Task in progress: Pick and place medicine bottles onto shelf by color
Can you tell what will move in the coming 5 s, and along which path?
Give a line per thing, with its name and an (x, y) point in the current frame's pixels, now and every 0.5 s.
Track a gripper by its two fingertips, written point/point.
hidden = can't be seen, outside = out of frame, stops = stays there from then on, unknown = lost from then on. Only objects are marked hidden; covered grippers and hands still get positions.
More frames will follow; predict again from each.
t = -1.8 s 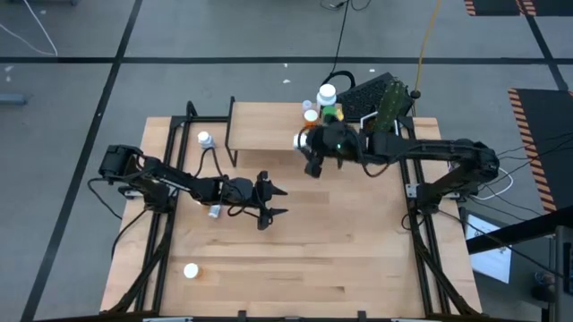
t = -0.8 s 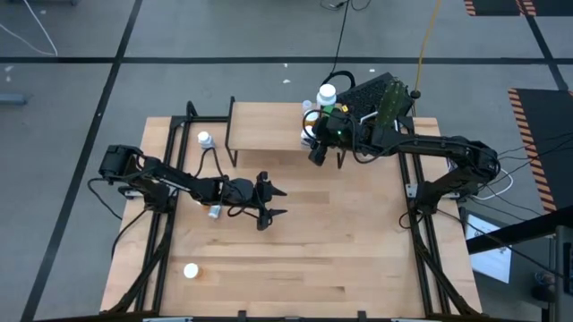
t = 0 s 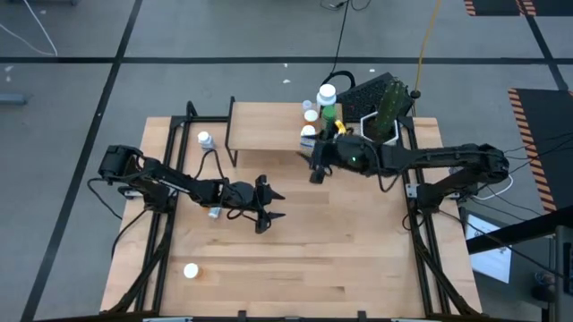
robot's left gripper: (285, 199)/(286, 215) (279, 216)/(281, 231) (273, 220)/(275, 236) (270, 218)/(272, 233) (254, 204)/(257, 220) (221, 174)/(229, 186) (213, 147)/(222, 159) (198, 129)/(209, 139) stops
robot's right gripper: (298, 150)/(303, 136) (290, 187)/(293, 172) (284, 210)/(283, 195) (270, 239)/(269, 224) (269, 249)/(268, 235) (269, 255)/(270, 242) stops

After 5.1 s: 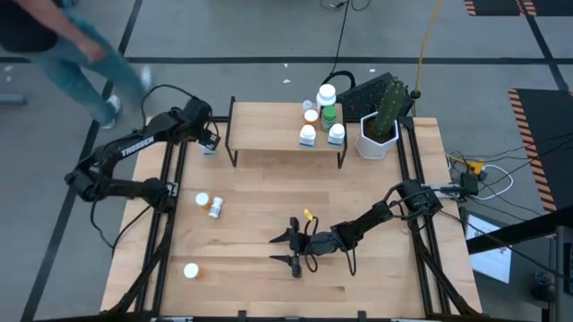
robot's left gripper: (198, 131)/(206, 135) (207, 126)/(210, 128) (201, 131)/(214, 140) (202, 138)/(213, 146) (205, 138)/(212, 143) (203, 138)/(214, 145) (202, 140)/(210, 145) (198, 140)/(206, 145) (208, 116)/(217, 121) (259, 95)/(268, 100) (280, 94)/(288, 99)

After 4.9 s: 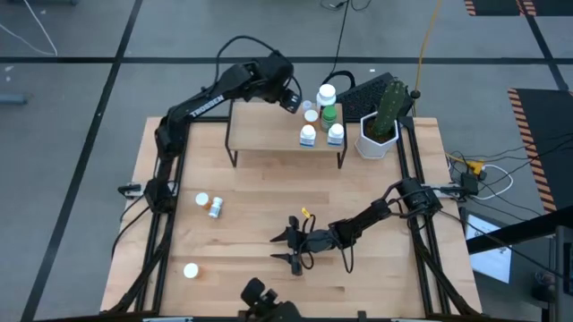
robot's left gripper: (280, 93)/(289, 98) (278, 96)/(286, 102) (275, 95)/(286, 103) (273, 93)/(283, 104) (254, 101)/(260, 118) (271, 98)/(271, 114) (252, 117)/(257, 130) (243, 129)/(250, 143) (233, 141)/(240, 154) stops
robot's right gripper: (270, 255)/(270, 242) (270, 255)/(270, 242) (270, 255)/(270, 242) (271, 255)/(271, 242) (270, 256)/(270, 242) (279, 263)/(277, 248) (302, 148)/(310, 135) (288, 92)/(297, 78) (276, 93)/(287, 80) (274, 100)/(282, 87) (275, 106)/(283, 94)

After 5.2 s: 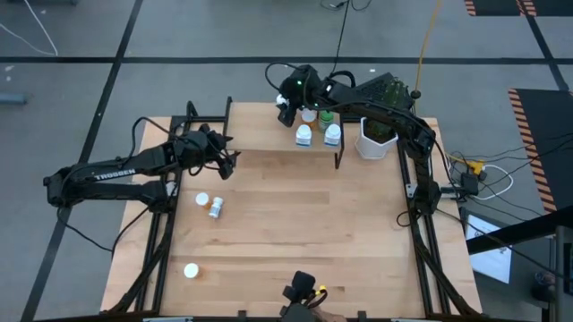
robot's left gripper: (233, 138)/(241, 152) (233, 138)/(241, 152) (233, 138)/(241, 152) (233, 138)/(241, 152) (233, 139)/(241, 152) (233, 138)/(241, 152) (233, 138)/(241, 152) (233, 138)/(241, 152) (234, 138)/(241, 151) (223, 140)/(231, 153) (201, 173)/(210, 185)
robot's right gripper: (277, 105)/(283, 95) (279, 110)/(281, 100) (280, 109)/(281, 99) (276, 103)/(278, 89) (281, 108)/(284, 95) (278, 124)/(278, 121) (281, 117)/(281, 117) (280, 113)/(280, 113) (283, 106)/(283, 106) (281, 113)/(281, 113) (285, 149)/(285, 148)

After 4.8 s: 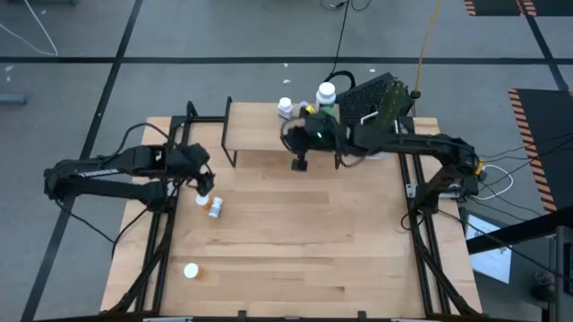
orange pill bottle with white cap: (204, 200) hidden hidden hidden hidden hidden hidden hidden hidden hidden (278, 123)
small white cylindrical bottle: (216, 207) (216, 207) (216, 207) (216, 207) (217, 207) (230, 208) (250, 207) (268, 204) (285, 200) (299, 195) (312, 190)
robot's left gripper: (208, 162)/(216, 174) (203, 184)/(211, 195) (202, 192)/(210, 203) (200, 193)/(209, 204) (200, 196)/(207, 204) (213, 188)/(220, 197) (251, 151)/(256, 163) (276, 115)/(282, 126) (274, 115)/(280, 125) (276, 117)/(282, 129) (262, 109)/(271, 126)
robot's right gripper: (281, 135)/(281, 135) (293, 205)/(292, 197) (304, 223)/(303, 207) (304, 224)/(303, 208) (304, 224)/(303, 208) (304, 222)/(303, 206) (304, 222)/(303, 206) (304, 221)/(303, 205) (305, 221)/(304, 205) (304, 221)/(303, 205) (303, 214)/(303, 199)

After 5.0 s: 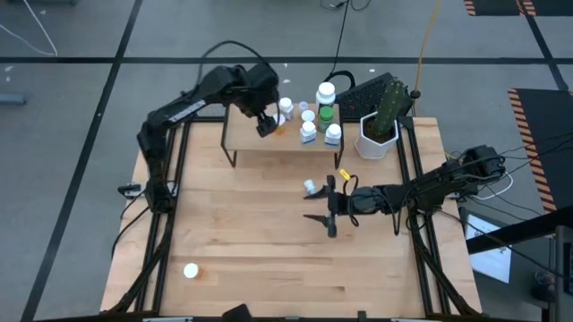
small white cylindrical bottle: (312, 190) (322, 183) (329, 180) (335, 176) (335, 176) (333, 178) (331, 178) stops
robot's left gripper: (262, 109)/(271, 126) (246, 103)/(257, 119) (252, 114)/(261, 125) (259, 114)/(267, 125) (264, 115)/(271, 126) (264, 114)/(272, 124) (264, 114)/(272, 124) (262, 115)/(270, 124) (246, 125)/(254, 136) (250, 166)/(253, 179) (259, 177)/(261, 191)
robot's right gripper: (303, 214)/(303, 199) (288, 147)/(293, 132) (286, 112)/(286, 111) (273, 115)/(273, 115) (275, 118)/(275, 118) (275, 121)/(275, 121) (276, 117)/(276, 117) (278, 111)/(279, 109) (304, 148)/(306, 138) (326, 191)/(328, 183) (329, 188)/(336, 178)

